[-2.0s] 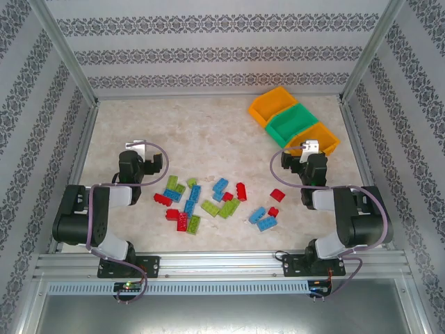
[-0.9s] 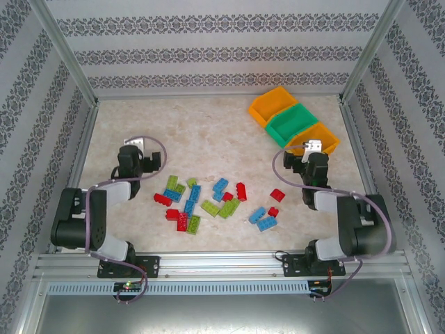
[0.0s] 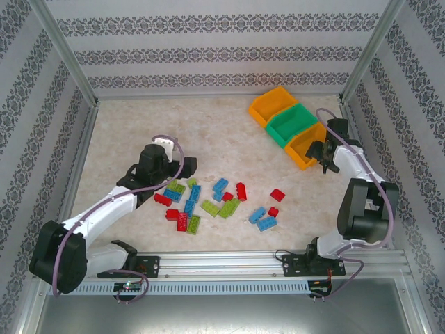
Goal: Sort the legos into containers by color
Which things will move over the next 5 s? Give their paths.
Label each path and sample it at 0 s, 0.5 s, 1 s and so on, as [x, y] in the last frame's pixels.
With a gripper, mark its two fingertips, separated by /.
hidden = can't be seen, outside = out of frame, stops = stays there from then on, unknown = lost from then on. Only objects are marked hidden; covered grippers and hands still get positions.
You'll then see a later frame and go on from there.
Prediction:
orange and green three-bin container: [294, 127] [294, 127] [273, 132] [239, 139] [230, 144] stops
robot's left gripper: [171, 156]/[193, 159] [172, 161]/[194, 165] [163, 164]/[186, 168] [161, 166]/[185, 167] [150, 173]/[174, 174] [144, 178]/[168, 177] [142, 182]/[166, 179] [142, 180]/[167, 177] [142, 181]/[167, 177] [143, 182]/[167, 176] [142, 187]/[166, 179]
robot's right gripper: [313, 155]/[330, 164] [311, 158]/[322, 165] [307, 158]/[312, 160] [283, 149]/[287, 150] [273, 148]/[277, 148] [270, 151]/[286, 148] [248, 162]/[266, 158] [232, 191]/[248, 187] [242, 195]/[251, 193] [246, 194]/[252, 193] [238, 164]/[244, 163]

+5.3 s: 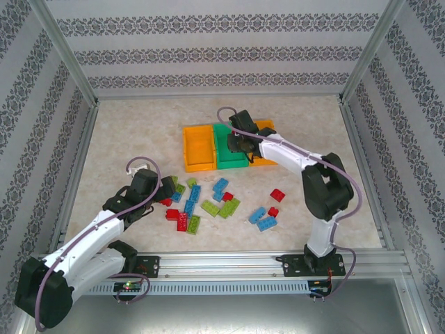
orange and green three-bin container: [232, 145] [232, 144] [235, 145] [235, 145] [235, 145] [235, 145] [235, 145] [235, 145] [230, 144] [220, 145] [216, 146]
blue lego brick: [220, 185] [220, 185] [220, 185] hidden hidden hidden hidden hidden [226, 173] [236, 158] hidden
robot's left gripper: [145, 190]/[168, 183] [149, 198]/[169, 192] [174, 187]/[194, 188] [209, 181]/[223, 186] [215, 182]/[227, 187] [214, 183]/[226, 188] [216, 185]/[225, 190] [218, 185]/[224, 188] [219, 179]/[225, 181] [224, 169]/[231, 171] [239, 152]/[246, 153]
robot's right gripper: [233, 143]/[239, 142] [225, 141]/[237, 141] [228, 147]/[246, 146] [246, 153]/[266, 154] [257, 156]/[276, 158] [261, 156]/[280, 159] [264, 156]/[284, 159] [275, 152]/[294, 156] [273, 147]/[281, 148] [258, 157]/[264, 158] [262, 156]/[277, 158]

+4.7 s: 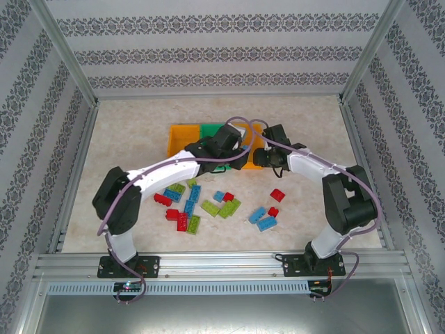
square red lego brick: [277, 195] [277, 195] [277, 195] [277, 195] hidden hidden hidden hidden hidden [210, 156] [210, 156]
robot's left gripper: [237, 154]/[244, 156] [241, 149]/[247, 150] [234, 149]/[255, 152] [213, 153]/[236, 157] [201, 156]/[226, 159] [191, 160]/[216, 162] [176, 164]/[202, 165] [150, 173]/[175, 169] [145, 181]/[170, 177] [146, 183]/[171, 178] [151, 184]/[176, 182]
robot's right gripper: [257, 159]/[267, 159] [268, 162]/[286, 166] [270, 188]/[289, 192] [266, 195]/[284, 201] [249, 190]/[267, 194] [262, 192]/[282, 193] [265, 192]/[277, 192] [248, 166]/[255, 166] [212, 143]/[220, 142] [209, 143]/[226, 143] [221, 153]/[240, 153]

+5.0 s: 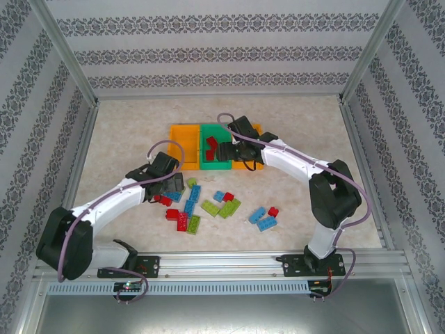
long lime green lego brick: hidden hidden [172, 182] [169, 183] [166, 183] [166, 178] [178, 154] [183, 147] [184, 150] [185, 153] [186, 154]
robot's left gripper: [151, 184]/[176, 182] [157, 184]/[180, 183] [159, 183]/[180, 181] [161, 182]/[173, 181] [163, 182]/[170, 181] [159, 172]/[166, 172] [176, 141]/[181, 141] [177, 143]/[190, 142] [173, 145]/[191, 144] [170, 150]/[188, 150] [169, 151]/[188, 151]
robot's right gripper: [222, 154]/[240, 153] [228, 154]/[246, 154] [229, 154]/[247, 154] [230, 154]/[248, 154] [234, 154]/[253, 154] [240, 157]/[259, 157] [247, 183]/[265, 182] [249, 203]/[268, 203] [249, 213]/[268, 215] [245, 217]/[265, 218] [243, 212]/[256, 212]

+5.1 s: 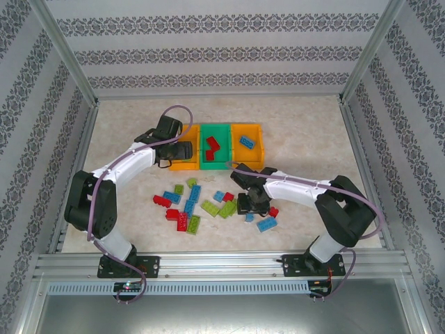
blue lego brick: [250, 214] [250, 185] [247, 151] [243, 154] [243, 154] [243, 154] stops
robot's left gripper: [169, 152]/[187, 151] [165, 156]/[184, 156] [158, 174]/[182, 173] [168, 177]/[191, 178] [181, 179]/[199, 176] [186, 184]/[202, 180] [186, 184]/[201, 181] [190, 184]/[198, 182] [187, 178]/[194, 177] [182, 146]/[189, 146] [176, 149]/[197, 147]
robot's right gripper: [244, 212]/[255, 212] [250, 183]/[256, 184] [245, 143]/[252, 143] [240, 142]/[255, 141] [241, 143]/[258, 142] [239, 146]/[256, 145] [244, 143]/[261, 144] [245, 143]/[261, 144] [245, 144]/[262, 145] [247, 152]/[263, 152] [240, 177]/[259, 174]

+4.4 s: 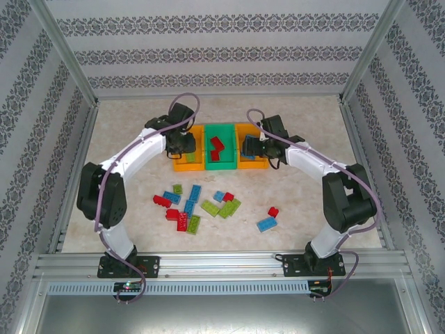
small red lego brick: [273, 212] [273, 212] [273, 212] [273, 212] hidden hidden hidden hidden hidden [222, 154] [222, 157]
robot's left gripper: [183, 149]/[190, 148] [179, 148]/[196, 146] [177, 154]/[200, 153] [174, 161]/[197, 161] [173, 161]/[196, 162] [173, 162]/[196, 163] [172, 162]/[195, 163] [170, 162]/[193, 164] [163, 172]/[187, 172] [152, 190]/[176, 189] [151, 198]/[175, 197]
robot's right gripper: [246, 148]/[263, 149] [240, 171]/[258, 168] [258, 193]/[278, 190] [263, 208]/[283, 211] [262, 212]/[281, 216] [262, 213]/[278, 216] [263, 209]/[273, 211] [255, 197]/[263, 198] [222, 150]/[230, 149] [215, 145]/[228, 143] [213, 146]/[230, 143]

